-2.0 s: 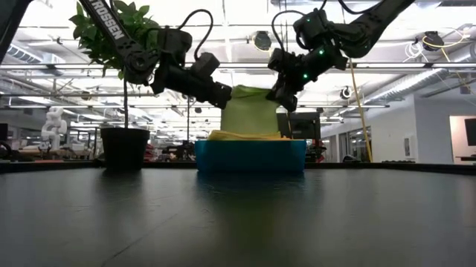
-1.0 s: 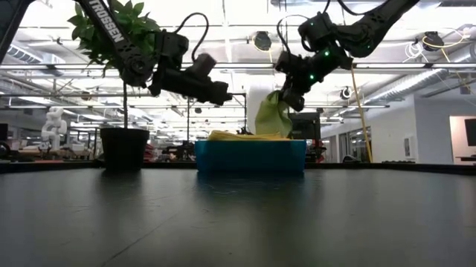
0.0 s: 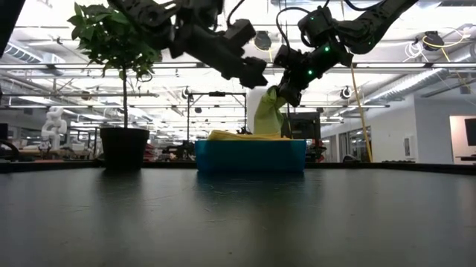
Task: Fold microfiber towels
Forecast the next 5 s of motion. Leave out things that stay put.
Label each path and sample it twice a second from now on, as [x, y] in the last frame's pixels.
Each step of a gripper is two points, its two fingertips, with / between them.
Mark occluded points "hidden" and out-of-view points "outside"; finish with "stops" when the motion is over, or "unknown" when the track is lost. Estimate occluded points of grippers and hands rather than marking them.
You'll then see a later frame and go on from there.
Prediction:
green microfiber towel: [269, 115] [269, 116] [269, 116] [268, 116] [264, 116] [259, 115] [257, 115] [255, 118] [254, 125] [254, 129] [254, 129]
left gripper: [265, 85]/[267, 81] [272, 106]/[279, 93] [271, 112]/[280, 96] [269, 116]/[276, 103] [260, 111]/[265, 104] [245, 101]/[247, 98] [239, 103]/[242, 100] [234, 109]/[237, 107] [225, 123]/[230, 121] [220, 124]/[227, 123] [230, 106]/[234, 105]
right gripper: [275, 92]/[277, 90] [276, 95]/[278, 93] [276, 95]/[278, 93] [275, 95]/[278, 93] [273, 97]/[275, 94] [267, 98]/[270, 96] [265, 97]/[267, 95] [264, 103]/[266, 102] [268, 116]/[271, 116] [275, 121]/[279, 123] [282, 113]/[286, 115]

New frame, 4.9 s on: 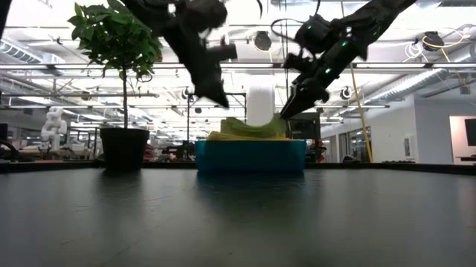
left gripper: [225, 107]/[229, 107] [251, 101]/[254, 100] [271, 96]/[275, 93] [270, 95]/[273, 91] [260, 107]/[263, 104] [246, 138]/[249, 136] [249, 125]/[252, 123] [243, 69]/[245, 67] [210, 45]/[213, 42] [186, 55]/[188, 51] [184, 56]/[185, 52]
right gripper: [279, 116]/[283, 119] [296, 100]/[299, 100] [311, 86]/[312, 83] [314, 83]/[314, 80] [314, 84]/[314, 81] [313, 83]/[314, 80] [312, 83]/[312, 77] [294, 86]/[293, 81] [268, 106]/[267, 102] [263, 132]/[261, 129] [261, 131]/[258, 129]

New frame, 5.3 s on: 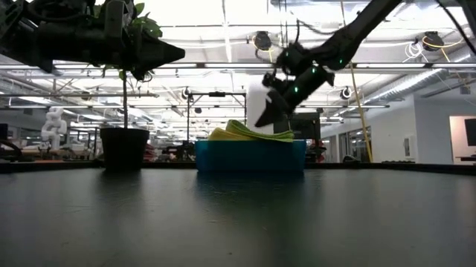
blue microfiber towel: hidden hidden hidden hidden hidden hidden hidden [452, 160] [387, 123] [321, 87] [304, 83]
left gripper: [184, 56]/[185, 52] [184, 56]/[185, 52] [184, 56]/[185, 52] [184, 56]/[185, 52] [183, 59]/[184, 54] [181, 58]/[183, 53] [180, 57]/[182, 52] [179, 56]/[181, 50] [179, 56]/[181, 50] [179, 56]/[181, 50] [197, 68]/[200, 61]
right gripper: [257, 127]/[255, 125] [241, 127]/[239, 125] [245, 141]/[242, 139] [259, 105]/[256, 102] [342, 103]/[340, 98] [392, 123]/[392, 119] [429, 147]/[433, 143] [448, 152]/[454, 148] [395, 83]/[400, 81] [343, 14]/[346, 13] [321, 8]/[324, 7]

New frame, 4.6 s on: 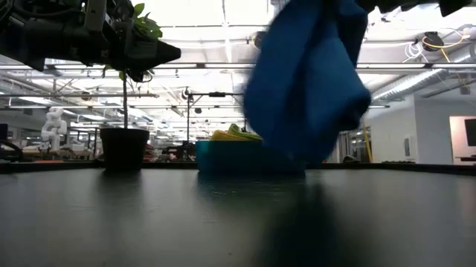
blue microfiber towel: [308, 80] [303, 84] [298, 89] [295, 92] [296, 92] [296, 91] [296, 89] [291, 89] [280, 97] [275, 99] [277, 90]
left gripper: [179, 56]/[181, 50] [201, 71]/[205, 63] [223, 87]/[229, 76] [246, 105]/[251, 93] [268, 131]/[265, 122] [274, 140]/[270, 136] [272, 142]/[271, 139] [263, 122]/[262, 119] [234, 71]/[234, 67] [216, 40]/[217, 36] outside
right gripper: [332, 0]/[335, 0] [319, 10]/[321, 8] [305, 20]/[306, 16] [294, 28]/[294, 23] [294, 28]/[294, 24] [294, 27]/[294, 23] [294, 25]/[294, 20] [299, 25]/[299, 20] [313, 31]/[313, 26] [321, 34]/[321, 30] outside

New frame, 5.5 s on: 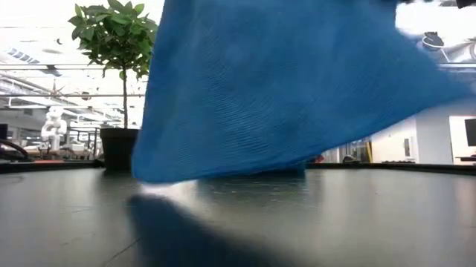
blue microfiber towel: [279, 82] [294, 152] [301, 170] [299, 174] [299, 174] [299, 174] [299, 172] [298, 163] [297, 155] [299, 149] [303, 148]
left gripper: outside [205, 103]/[207, 100] [222, 149]/[225, 147] [227, 148]/[230, 146] [228, 147]/[231, 145] [228, 147]/[231, 145] [227, 149]/[230, 146] [223, 137]/[226, 135] [213, 126]/[216, 124] [203, 124]/[206, 122] [196, 122]/[199, 119]
right gripper: outside [340, 111]/[340, 108] [339, 136]/[338, 133] [345, 146]/[341, 141] [350, 153]/[347, 150] [348, 162]/[346, 159] [346, 156]/[345, 153] [342, 131]/[342, 127] [352, 116]/[351, 113] [367, 110]/[365, 107] [382, 111]/[379, 107]

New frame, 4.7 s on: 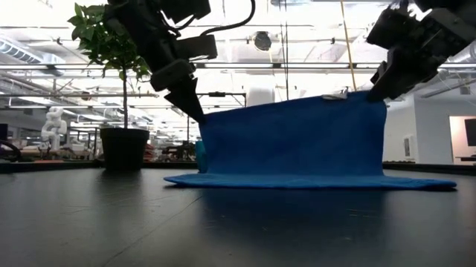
blue microfiber towel: [301, 146] [305, 150] [310, 167] [314, 178] [315, 179] [309, 180] [300, 182] [299, 182] [304, 182] stops
left gripper: [202, 124]/[205, 122] [191, 120]/[195, 117] [189, 120]/[197, 116] [198, 123]/[207, 118] [216, 146]/[224, 143] [219, 176]/[227, 174] [209, 166]/[218, 162] [181, 171]/[192, 167] [184, 182]/[200, 174] [184, 186]/[202, 175] [201, 186]/[220, 168]
right gripper: [369, 102]/[367, 99] [391, 117]/[387, 113] [404, 116]/[383, 99] [400, 123]/[378, 95] [377, 150]/[371, 130] [361, 172]/[356, 169] [343, 154]/[340, 151] [348, 147]/[345, 143] [345, 170]/[341, 167] [329, 164]/[325, 161] [323, 160]/[320, 156]

